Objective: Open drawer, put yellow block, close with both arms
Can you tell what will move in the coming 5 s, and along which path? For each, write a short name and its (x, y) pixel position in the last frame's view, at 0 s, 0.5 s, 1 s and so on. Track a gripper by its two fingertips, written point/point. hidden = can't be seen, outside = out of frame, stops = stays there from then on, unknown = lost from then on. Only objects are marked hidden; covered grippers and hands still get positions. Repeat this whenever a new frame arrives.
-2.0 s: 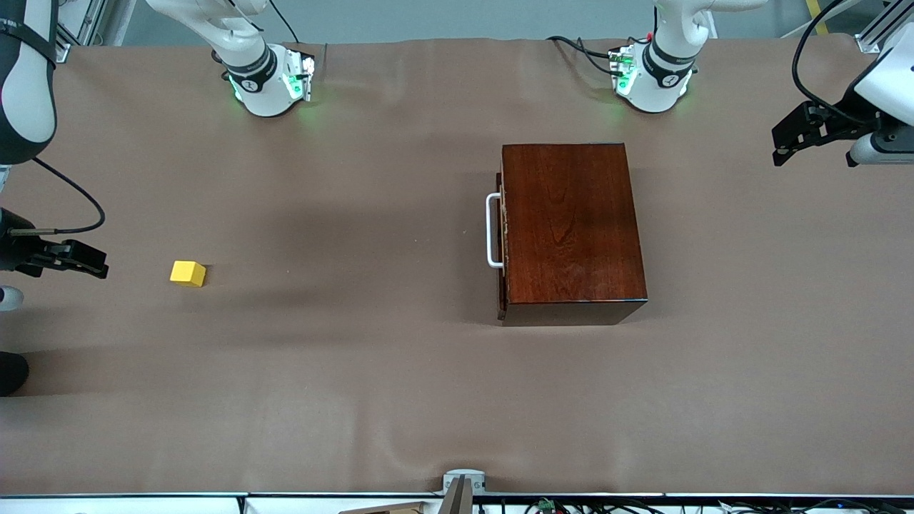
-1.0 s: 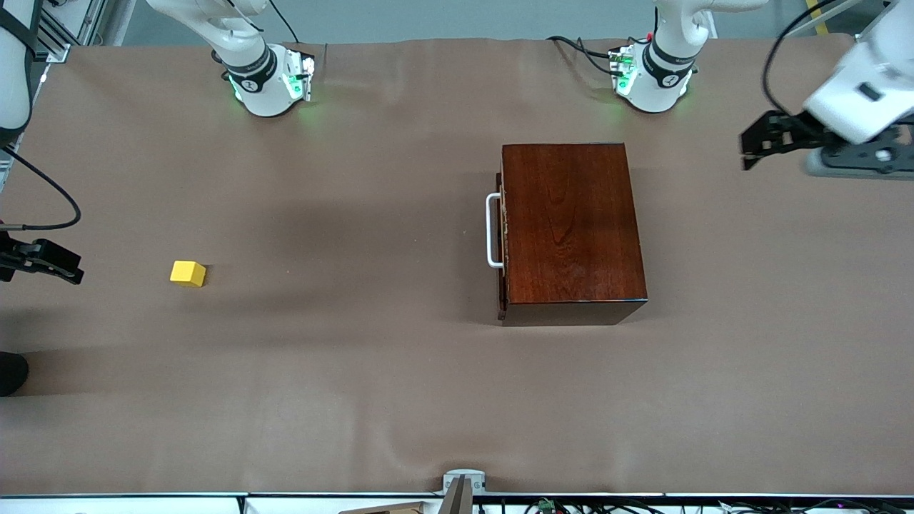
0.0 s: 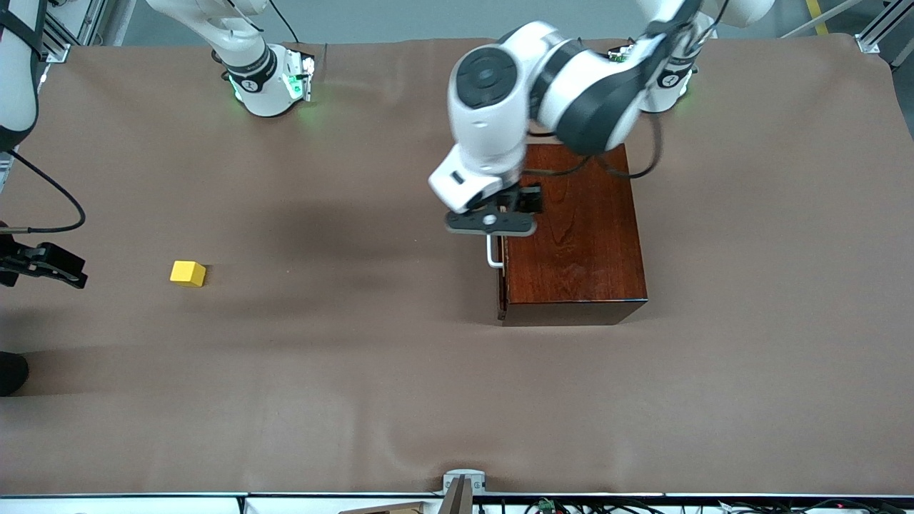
wooden drawer with white handle: (560, 231) (560, 231) (560, 231) (560, 231) (560, 231) (560, 231) (560, 231) (553, 231) (542, 231) (527, 231) (515, 231)
robot's left gripper: (472, 215)/(522, 217) (446, 229)/(490, 223) (446, 241)/(486, 235) (448, 237)/(488, 236) (452, 230)/(489, 229) (453, 233)/(490, 229) (452, 234)/(490, 228) (445, 236)/(483, 229) (430, 236)/(468, 229) (414, 235)/(453, 228) (403, 236)/(442, 228)
robot's right gripper: (17, 281)/(81, 283) (27, 283)/(89, 284) (46, 277)/(105, 278) (59, 271)/(115, 270) (69, 261)/(122, 255) (77, 267)/(127, 258) (88, 271)/(134, 258) (92, 280)/(136, 268) (130, 281)/(172, 275) (142, 280)/(181, 275) (159, 274)/(196, 271)

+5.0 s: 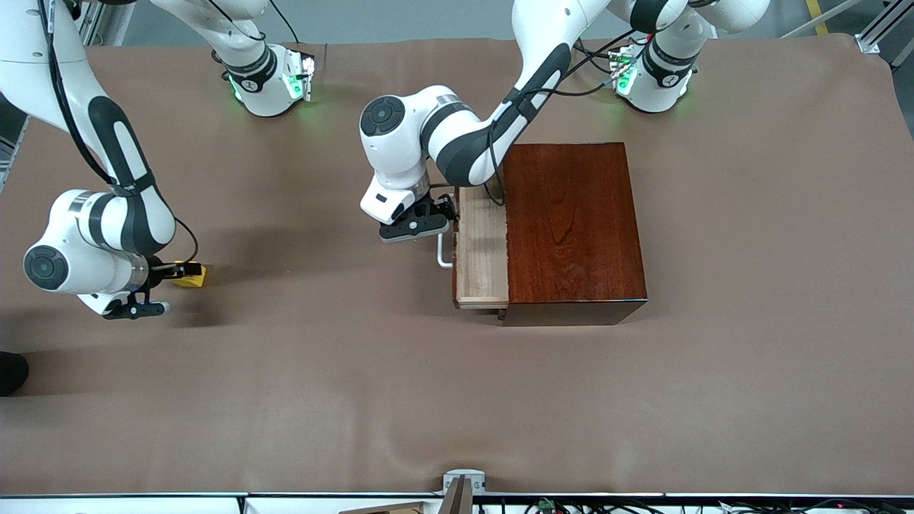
yellow block: (187, 273) (187, 273) (190, 271) (214, 260) (250, 254) (287, 249) (325, 243) (388, 225) (425, 209) (453, 205) (460, 208)
robot's left gripper: (402, 236)/(441, 228) (385, 233)/(425, 225) (381, 237)/(422, 228) (409, 234)/(455, 221) (510, 227)/(564, 209) (657, 218)/(722, 206) (770, 189)/(841, 181) (780, 187)/(851, 180) (786, 189)/(857, 181) (788, 189)/(857, 182) (798, 190)/(869, 188)
robot's right gripper: (160, 274)/(196, 271) (171, 270)/(197, 268) (177, 266)/(198, 265) (201, 254)/(220, 255) (232, 247)/(251, 253) (268, 237)/(286, 250) (315, 230)/(330, 248) (383, 211)/(397, 232) (429, 191)/(440, 214) (453, 193)/(462, 215) (460, 196)/(468, 218)

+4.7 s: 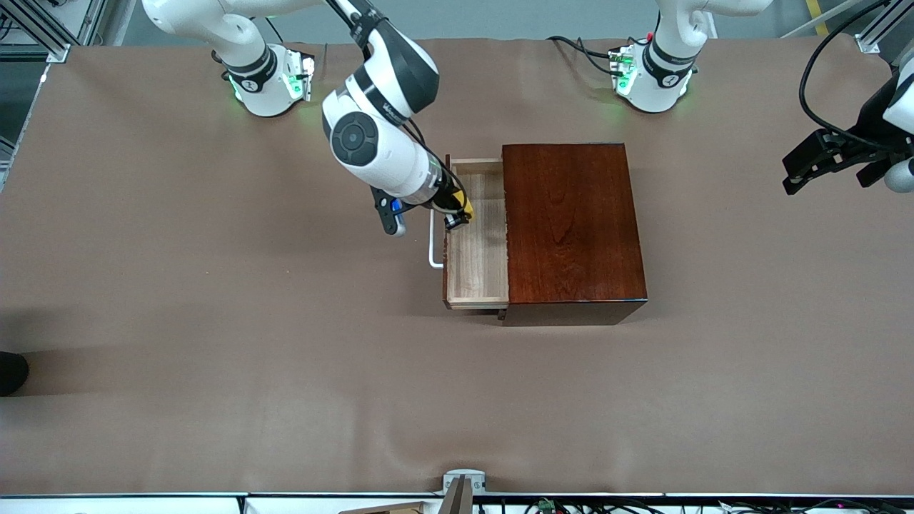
yellow block: (458, 207) (462, 208) (469, 212) (474, 217) stops
robot's left gripper: (789, 189)/(858, 182) (803, 191)/(874, 190) (801, 191)/(872, 190) (799, 191)/(870, 190) (795, 191)/(866, 190) (794, 190)/(865, 190) (795, 190)/(866, 190) (795, 190)/(866, 190) (795, 189)/(866, 188) (791, 187)/(862, 187) (751, 183)/(819, 185)
robot's right gripper: (458, 195)/(467, 216) (463, 197)/(470, 219) (474, 199)/(480, 222) (477, 206)/(483, 228) (475, 201)/(483, 240) (436, 217)/(446, 259) (363, 235)/(368, 282) (261, 229)/(276, 275) (168, 215)/(199, 252) (109, 198)/(157, 220) (54, 195)/(110, 199)

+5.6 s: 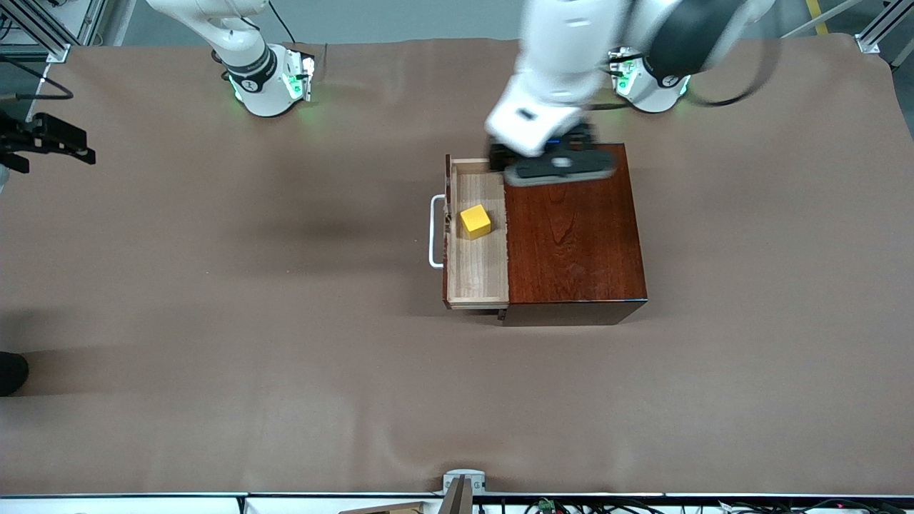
yellow block: (476, 221) (476, 221) (476, 221) (476, 221) (476, 221) (476, 221) (476, 221) (477, 221) (489, 221) (506, 221) hidden
wooden drawer with white handle: (506, 231) (506, 231) (506, 231) (506, 231) (506, 231) (506, 231) (506, 231) (506, 231) (522, 231) (542, 231) (556, 231)
robot's left gripper: (504, 180)/(558, 175) (406, 205)/(450, 189) (356, 214)/(394, 196) (356, 223)/(387, 201) (397, 245)/(421, 218) (414, 252)/(436, 222) (396, 249)/(419, 220) (403, 253)/(424, 223) (425, 260)/(443, 227) (449, 260)/(464, 225) (467, 262)/(477, 225)
robot's right gripper: (31, 167)/(93, 159) (39, 166)/(100, 157) (44, 173)/(106, 163) (45, 178)/(106, 167) (45, 178)/(107, 167) (47, 178)/(108, 167) (47, 178)/(108, 167) (50, 180)/(112, 168) (51, 181)/(112, 169) stops

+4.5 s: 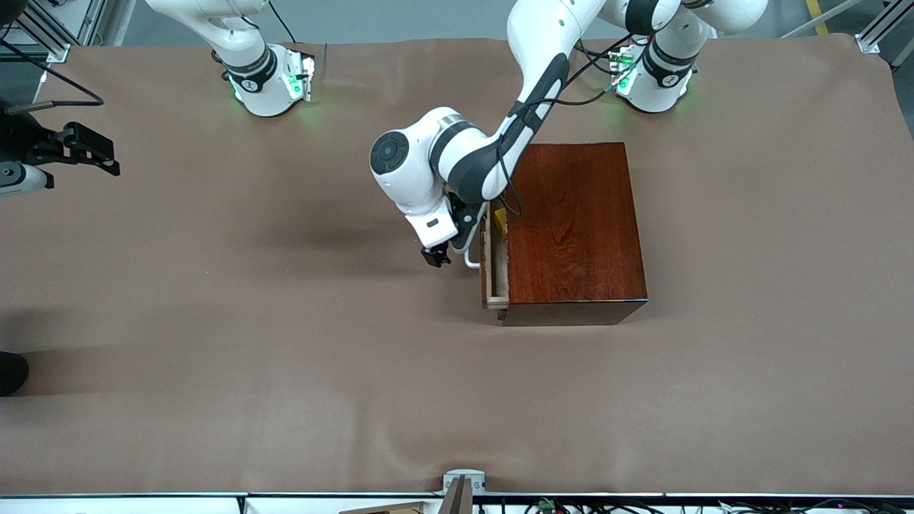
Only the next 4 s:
wooden drawer with white handle: (541, 231) (556, 231) stops
robot's left gripper: (447, 260)/(462, 225) (466, 262)/(476, 225) (478, 262)/(485, 225) (447, 264)/(462, 229) (462, 265)/(492, 229) (570, 255)/(615, 223) (670, 245)/(723, 219) (746, 196)/(807, 189) (760, 155)/(823, 154)

